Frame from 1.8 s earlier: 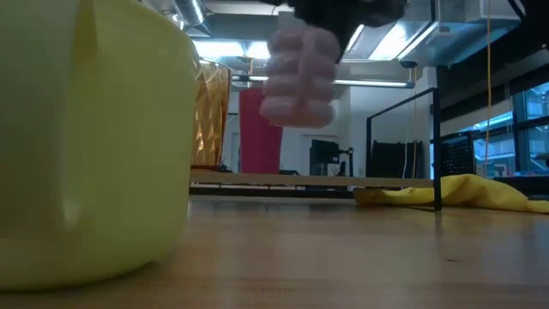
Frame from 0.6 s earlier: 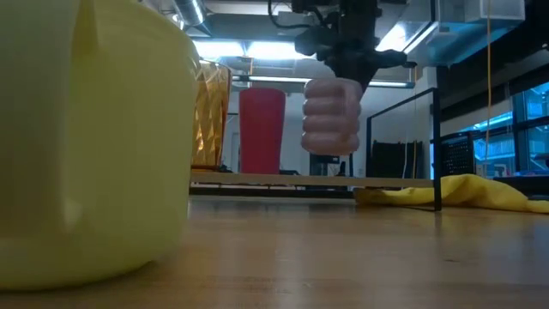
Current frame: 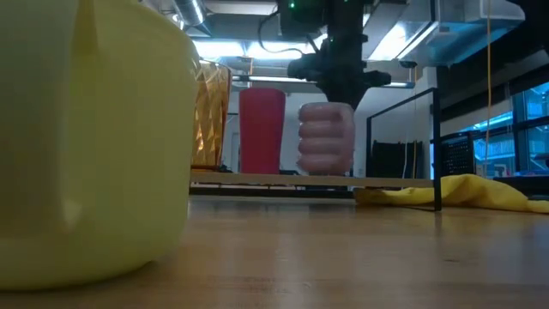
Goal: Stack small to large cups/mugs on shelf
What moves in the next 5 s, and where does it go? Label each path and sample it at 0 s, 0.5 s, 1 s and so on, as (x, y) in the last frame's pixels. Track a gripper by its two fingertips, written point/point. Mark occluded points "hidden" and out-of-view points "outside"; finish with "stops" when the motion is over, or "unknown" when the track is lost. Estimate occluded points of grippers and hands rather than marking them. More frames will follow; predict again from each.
pink ribbed mug: (326, 139) (308, 141) stops
yellow mug: (60, 133) (60, 133) (60, 133) (60, 133) (60, 133) (60, 133) (60, 133) (60, 133) (60, 133) (65, 133) (77, 133)
right gripper: (339, 122)/(347, 123) (322, 126)/(329, 127) (326, 126)/(334, 127) (324, 127)/(332, 128) (323, 127)/(331, 128) (299, 78)/(313, 83) (276, 29)/(294, 37) (238, 6)/(265, 25) (191, 29)/(227, 62) (171, 59)/(212, 94) (165, 81)/(214, 119)

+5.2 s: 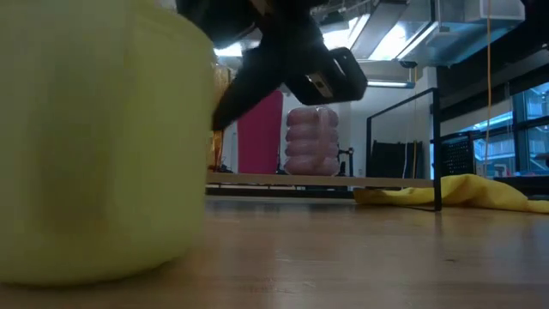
yellow mug: (81, 133) (161, 116) (241, 99) (321, 82) (343, 91) (365, 100) (377, 124) (379, 144) (370, 145) stops
right gripper: (163, 90)/(214, 130) (223, 82)/(260, 109) (282, 74)/(306, 88) (342, 65)/(352, 67) (360, 77)/(368, 79) (378, 89)/(385, 90) (387, 111)/(394, 112) (388, 132)/(395, 133) (378, 127)/(386, 128) (362, 98)/(372, 99) (347, 70)/(359, 70)

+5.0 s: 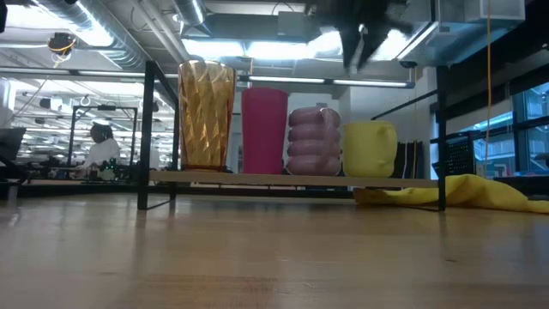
right gripper: (347, 70)/(359, 70) outside outside outside (446, 23)/(450, 31) (441, 11)/(437, 26) (432, 30)/(425, 45) (427, 48)/(421, 62) stops
left gripper: outside outside outside outside (88, 12)/(89, 19) (95, 38)/(97, 45) (100, 69)/(104, 76) (102, 81)/(106, 88) stops

